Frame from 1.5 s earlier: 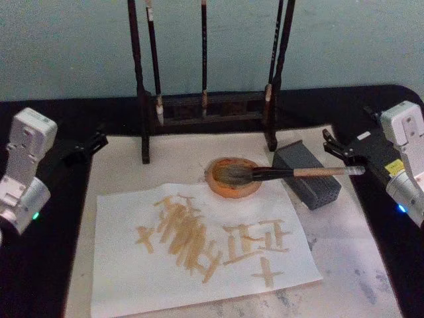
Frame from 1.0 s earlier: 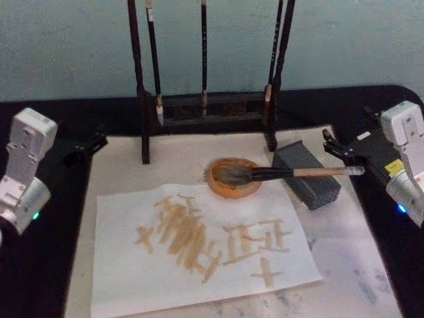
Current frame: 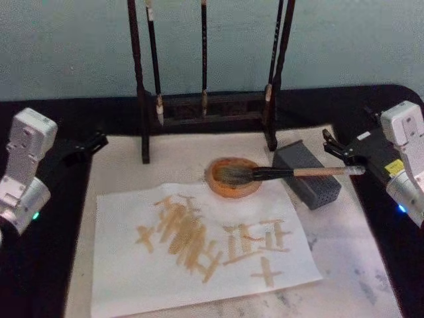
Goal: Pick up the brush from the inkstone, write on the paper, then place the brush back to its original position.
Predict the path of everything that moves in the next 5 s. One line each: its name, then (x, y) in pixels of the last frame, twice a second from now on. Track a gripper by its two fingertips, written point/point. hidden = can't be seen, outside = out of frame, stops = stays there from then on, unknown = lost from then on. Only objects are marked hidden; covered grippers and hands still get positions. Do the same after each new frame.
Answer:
robot's right gripper: (326, 135)/(365, 113) (328, 137)/(366, 116) (344, 142)/(385, 122) (348, 155)/(390, 133) (342, 175)/(381, 158) (344, 181)/(379, 171) (351, 181)/(383, 178) (352, 185)/(380, 187) (346, 179)/(374, 182) (336, 170)/(364, 173) (328, 164)/(354, 167)

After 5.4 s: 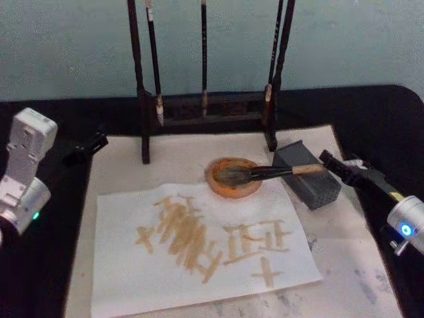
large calligraphy brush with wooden handle: (286, 170) (286, 168) (284, 166) (284, 166) (283, 165) (283, 165) (283, 165) (284, 164) (281, 162) (278, 160) (274, 157)
robot's right gripper: (325, 157)/(352, 160) (326, 149)/(353, 153) (324, 148)/(350, 151) (317, 145)/(344, 149) (316, 147)/(343, 150) (319, 151)/(345, 154) (320, 150)/(347, 153) (324, 150)/(341, 152) (325, 142)/(336, 143) (321, 138)/(330, 138) (309, 135)/(316, 134)

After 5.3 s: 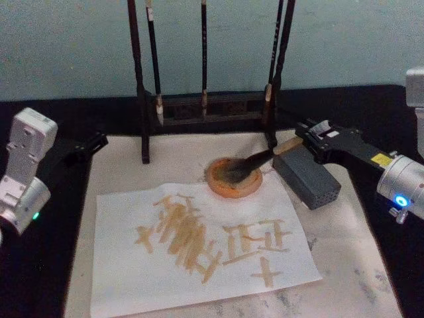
large calligraphy brush with wooden handle: (271, 153) (268, 147) (254, 156) (233, 170) (209, 193) (201, 211) (213, 212) (234, 206) (250, 198) (234, 190) (210, 210)
robot's right gripper: (301, 130)/(307, 127) (292, 126)/(298, 122) (283, 127)/(288, 123) (252, 150)/(256, 143) (223, 182)/(226, 172) (214, 197)/(217, 188) (233, 200)/(236, 191) (264, 193)/(268, 185) (277, 187)/(281, 179) (255, 178)/(259, 169) (229, 203)/(232, 194)

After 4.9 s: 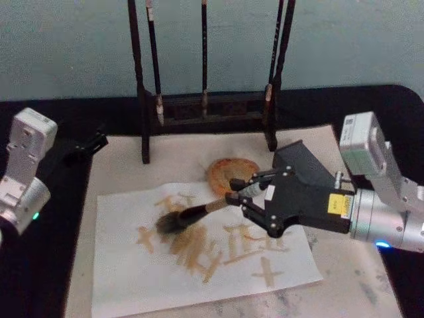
large calligraphy brush with wooden handle: (208, 208) (219, 217) (234, 210) (249, 199) (257, 195) (231, 221) (232, 224) (250, 210) (261, 194) (263, 172) (264, 151)
robot's right gripper: (229, 198)/(232, 189) (241, 211)/(244, 202) (267, 207)/(270, 198) (289, 199)/(292, 191) (283, 183)/(286, 174) (246, 216)/(249, 206) (252, 225)/(255, 216) (279, 209)/(282, 200) (289, 179)/(292, 171) (289, 144)/(293, 137) (294, 134)/(297, 128)

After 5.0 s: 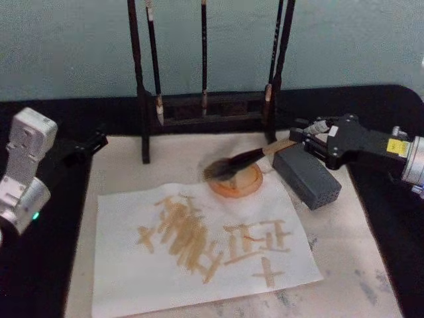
large calligraphy brush with wooden handle: (264, 151) (272, 144) (278, 139) (278, 142) (277, 149) (277, 152) (276, 157) stops
robot's right gripper: (294, 134)/(297, 128) (304, 126)/(307, 120) (311, 119)/(314, 115) (311, 124)/(314, 119) (307, 132)/(310, 127) (309, 134)/(312, 129) (308, 140)/(311, 136) (312, 141)/(315, 137) stops

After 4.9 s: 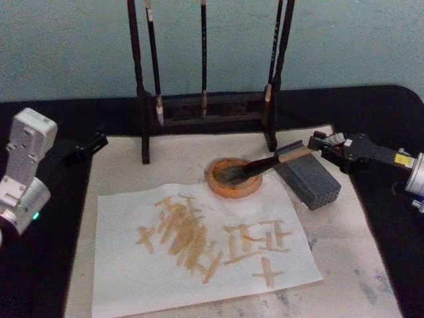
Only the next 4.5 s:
large calligraphy brush with wooden handle: (278, 159) (279, 158) (280, 156) (283, 155) (285, 156) (286, 168) (286, 173) stops
robot's right gripper: (312, 143)/(315, 139) (314, 144)/(317, 141) (316, 144)/(319, 141) (311, 147)/(319, 138) (307, 153)/(322, 135) (323, 151)/(341, 134) (328, 148)/(347, 132) (330, 147)/(350, 130) (332, 142)/(355, 116) (307, 160)/(329, 124)

